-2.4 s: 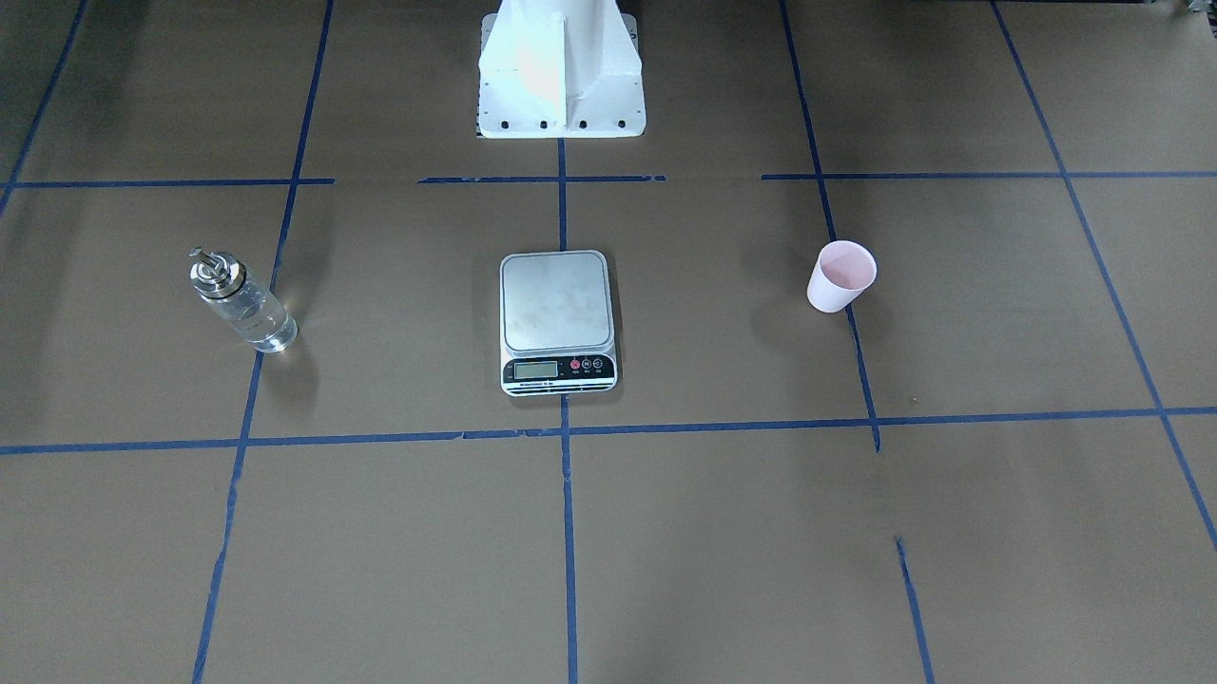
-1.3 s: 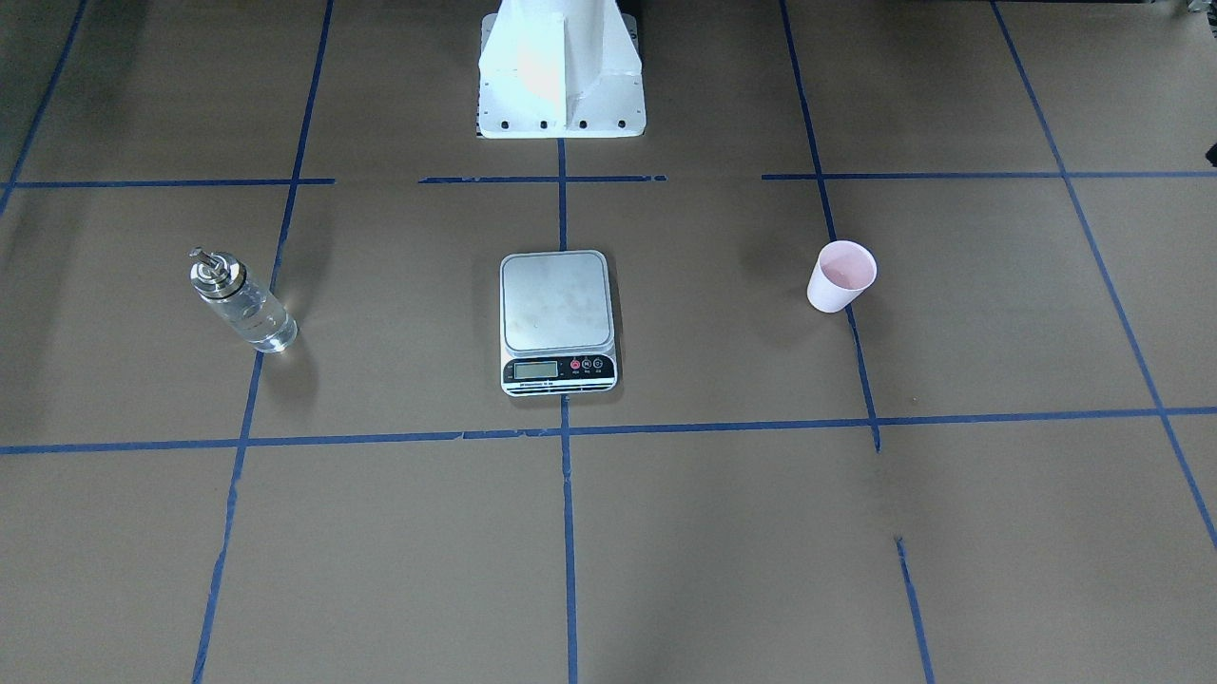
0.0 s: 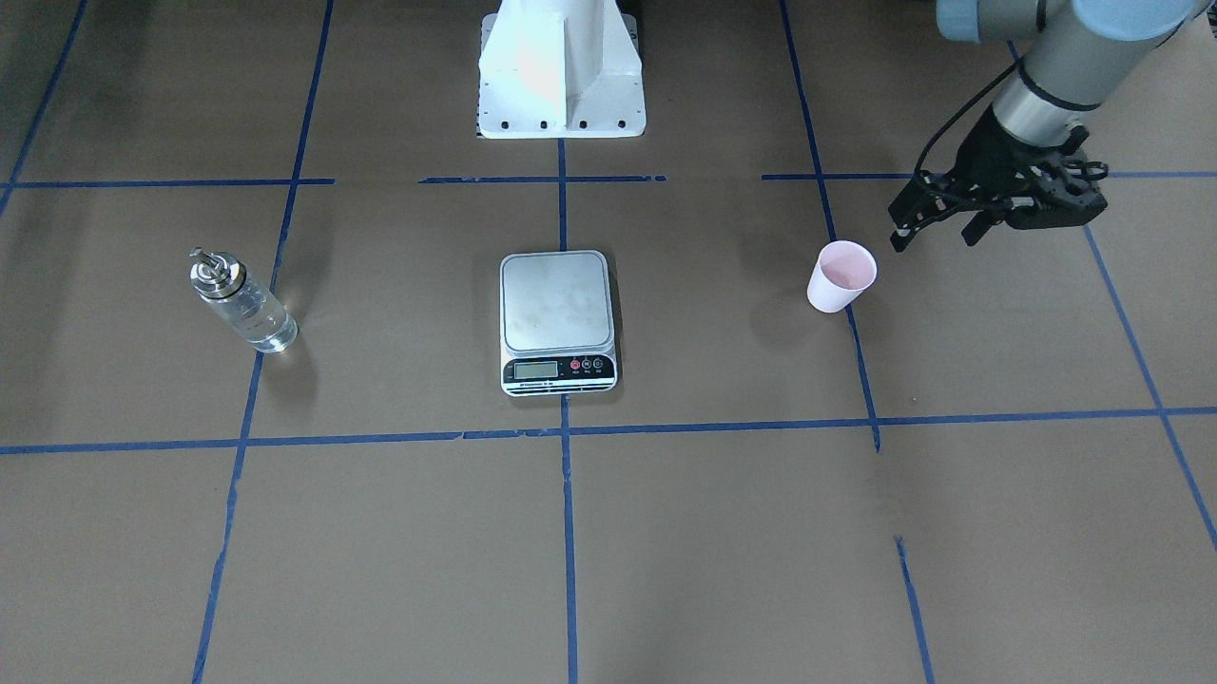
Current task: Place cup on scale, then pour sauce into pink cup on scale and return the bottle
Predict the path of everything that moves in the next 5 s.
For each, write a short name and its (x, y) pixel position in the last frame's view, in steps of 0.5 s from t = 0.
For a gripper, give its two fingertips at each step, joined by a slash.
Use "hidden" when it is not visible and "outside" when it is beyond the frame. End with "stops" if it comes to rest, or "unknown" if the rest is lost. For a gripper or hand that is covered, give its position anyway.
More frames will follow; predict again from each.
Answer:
pink cup: (840, 276) (840, 276) (840, 276) (840, 276) (838, 270) (827, 252) (793, 232) (676, 246) (575, 260) (556, 273) (547, 282)
robot's left gripper: (965, 242)/(898, 246) (922, 259)/(863, 271) (910, 262)/(852, 275) (894, 258)/(839, 270) (877, 263)/(843, 270) (852, 249)/(850, 250) (819, 222)/(817, 223) (691, 218)/(689, 219) (595, 247)/(593, 249) (573, 260)/(571, 262) (569, 268)/(567, 269)

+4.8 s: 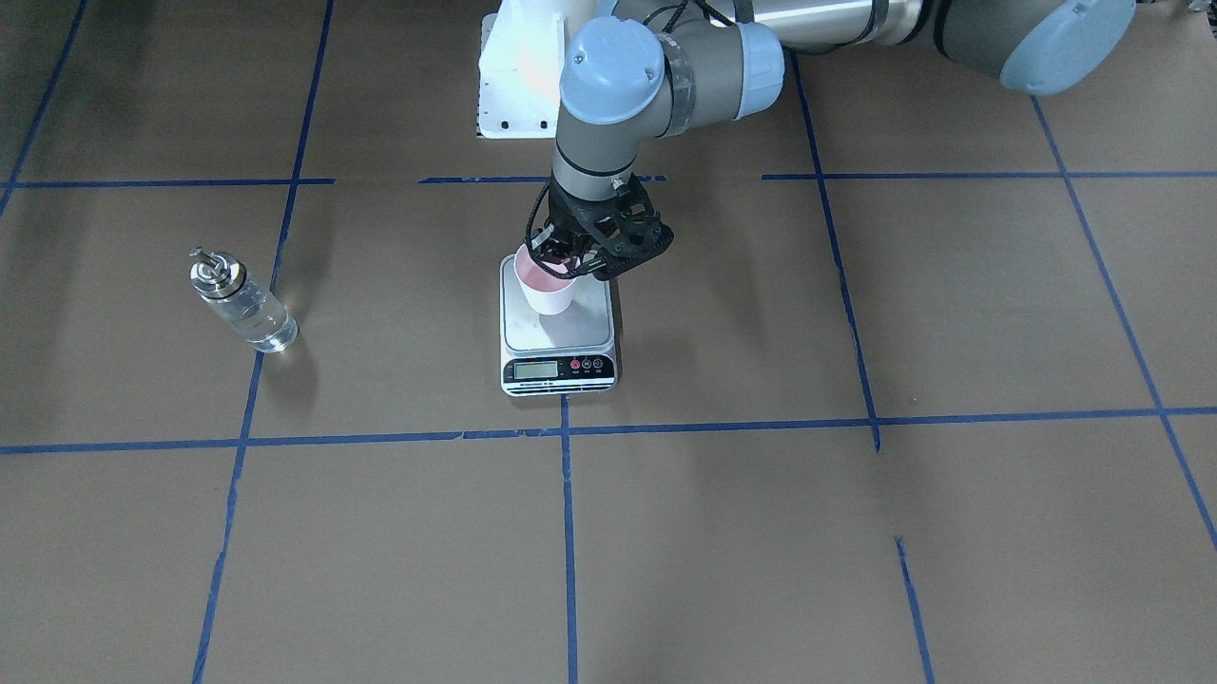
robot's left gripper: (570, 264)/(568, 265) (570, 271)/(568, 272) (584, 270)/(564, 279) (606, 239)/(544, 260) (663, 184)/(591, 199) (787, 166)/(709, 175) (889, 154)/(807, 159) (972, 159)/(885, 162) (1046, 170)/(954, 171) (1152, 182)/(1052, 179) (1198, 199)/(1099, 194)
robot's right gripper: outside outside outside outside outside outside (61, 135)/outside (196, 136)/(113, 136) (233, 162)/(156, 164) (252, 215)/(178, 217) (270, 251)/(198, 253)

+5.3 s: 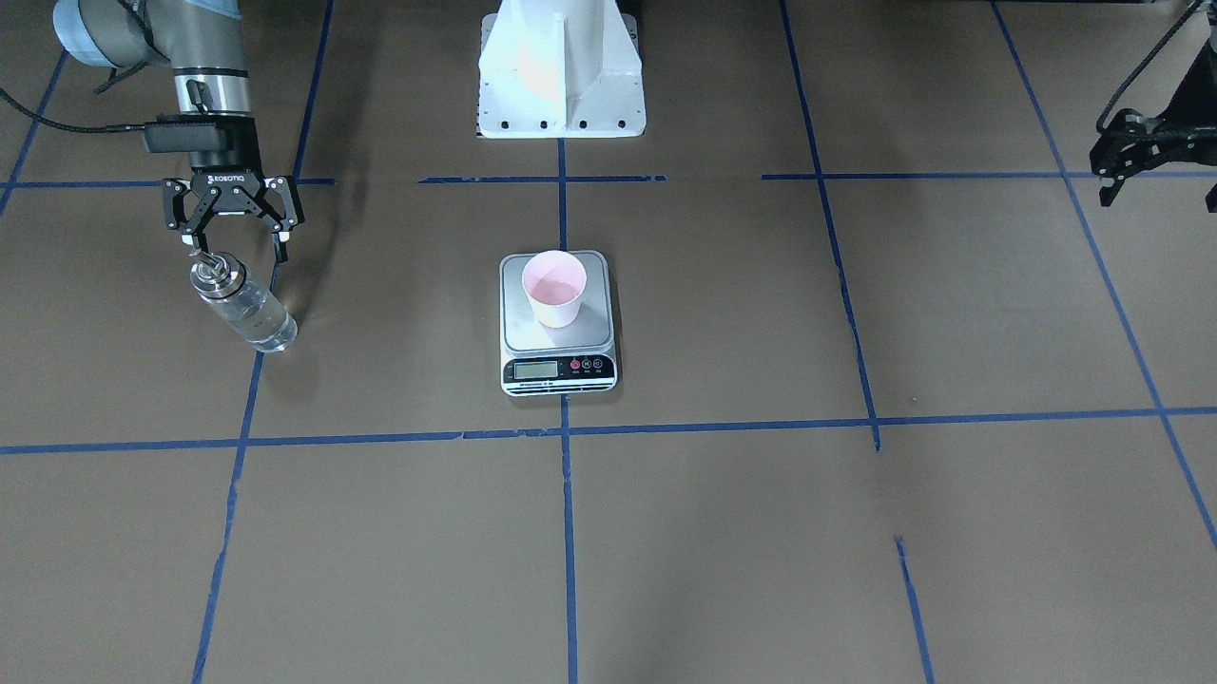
clear glass bottle with metal spout: (243, 304) (243, 304) (243, 304) (243, 304) (243, 304) (242, 305) (240, 306) (242, 302) (244, 297) (247, 292) (284, 279)
robot's left gripper: (1206, 208)/(1108, 202) (1213, 208)/(1114, 202) (1215, 208)/(1117, 202) outside/(1120, 201) outside/(1124, 200) outside/(1128, 200) outside/(1127, 201) outside/(1126, 200) outside/(1147, 195) outside outside
robot's right gripper: (278, 262)/(206, 264) (282, 274)/(211, 275) (290, 285)/(217, 287) (286, 299)/(212, 300) (280, 309)/(204, 309) (281, 317)/(206, 317) (270, 325)/(216, 326) (253, 321)/(191, 327) (275, 321)/(203, 331) (278, 320)/(202, 325) (315, 306)/(252, 301)

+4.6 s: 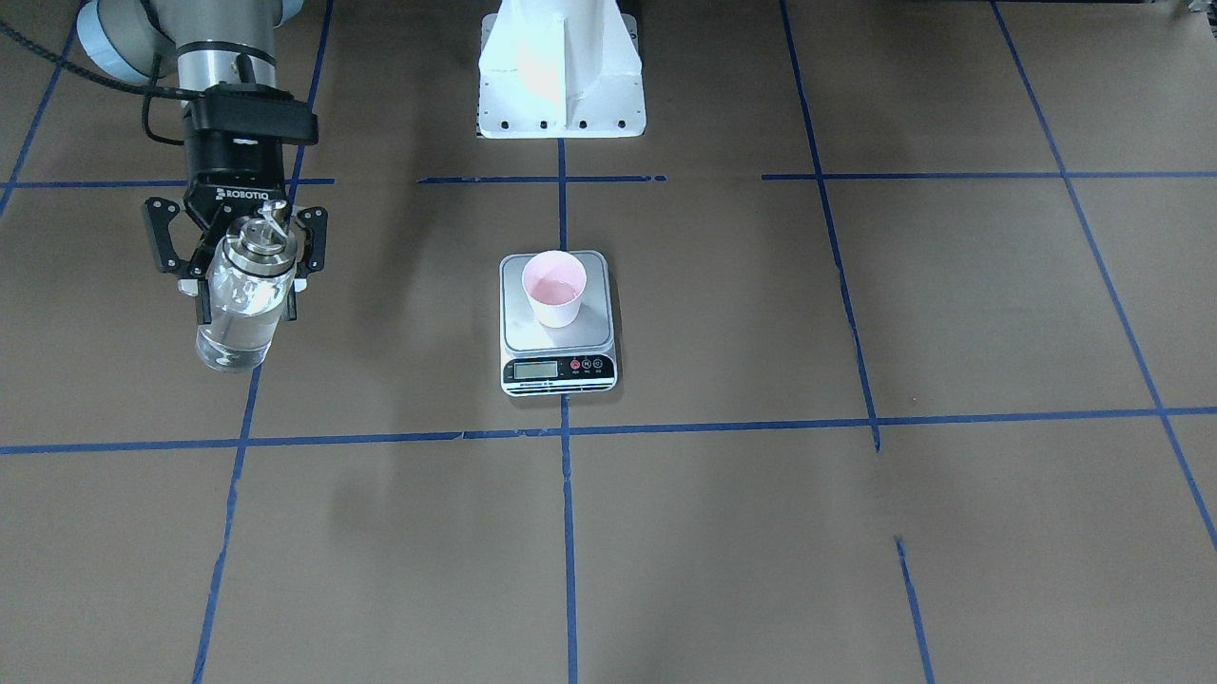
clear glass bottle with metal spout: (247, 291) (296, 275) (349, 266) (400, 272) (402, 272) (405, 273) (407, 273) (411, 271) (414, 269) (417, 271) (419, 279)
robot's right gripper: (285, 319)/(211, 321) (323, 301)/(264, 292) (356, 293)/(311, 277) (418, 299)/(386, 281) (420, 305)/(401, 283) (409, 302)/(402, 276) (401, 304)/(401, 278) (394, 303)/(400, 276) (398, 298)/(406, 270) (411, 300)/(413, 272) (418, 308)/(409, 282)

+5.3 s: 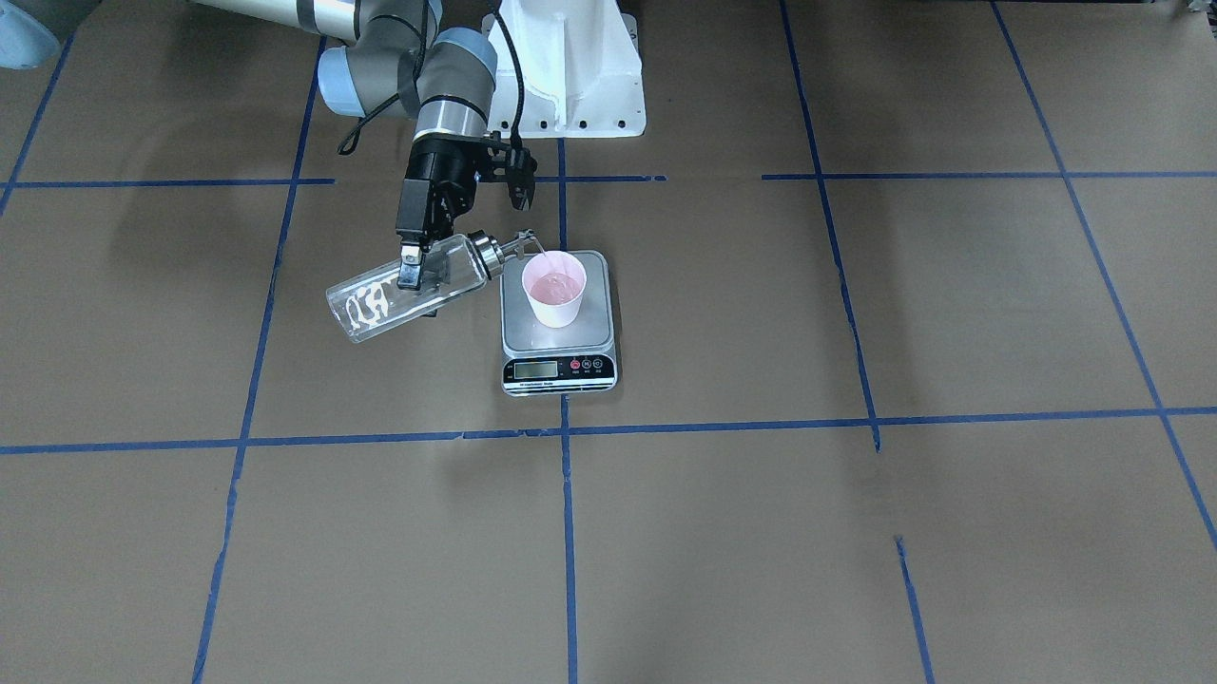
clear glass bottle with metal spout: (420, 285) (407, 267) (394, 248) (374, 239) (326, 265) (287, 278) (248, 291) (226, 303) (222, 311) stops
robot's right gripper: (421, 313)/(407, 289) (421, 300)/(387, 279) (414, 271)/(358, 259) (409, 264)/(347, 263) (356, 292)/(296, 290) (293, 310)/(236, 306) (263, 317)/(208, 316) (259, 324)/(205, 322) (249, 333)/(196, 330) stops

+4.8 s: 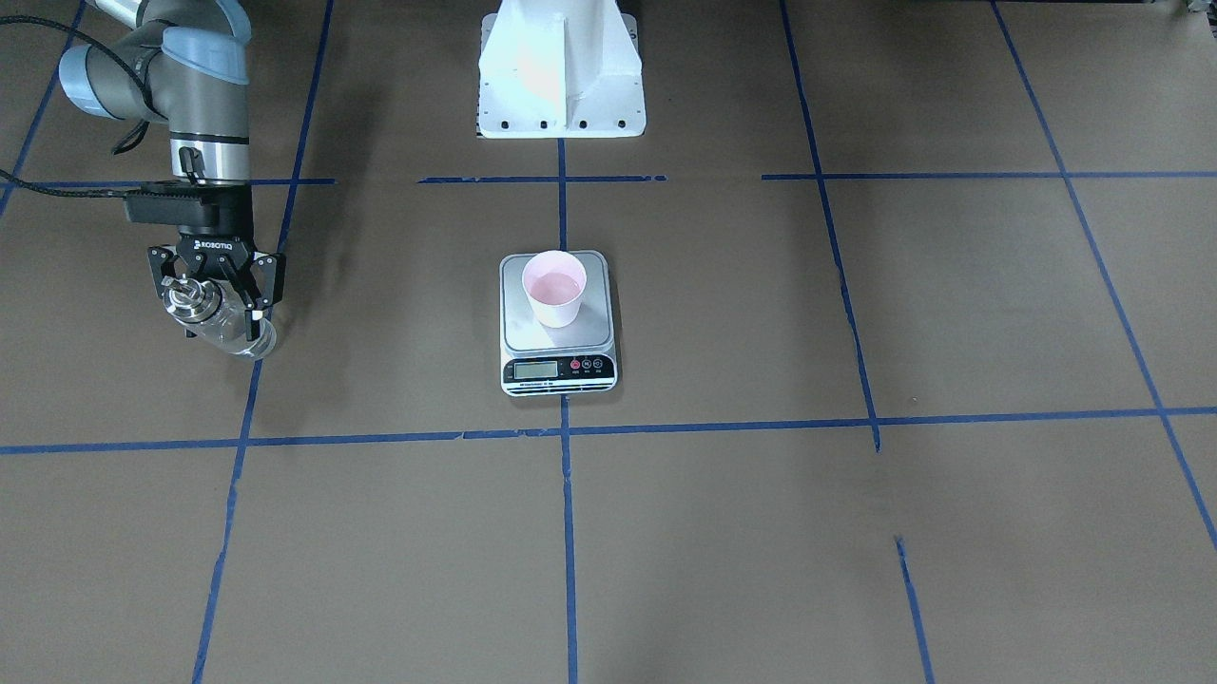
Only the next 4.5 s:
robot's right gripper: (248, 338)/(196, 334) (248, 338)/(196, 334) (259, 332)/(185, 327) (258, 326)/(184, 320) (268, 293)/(192, 286) (288, 235)/(213, 228) (294, 139)/(213, 128) (225, 97)/(123, 91) (19, 153)/outside outside

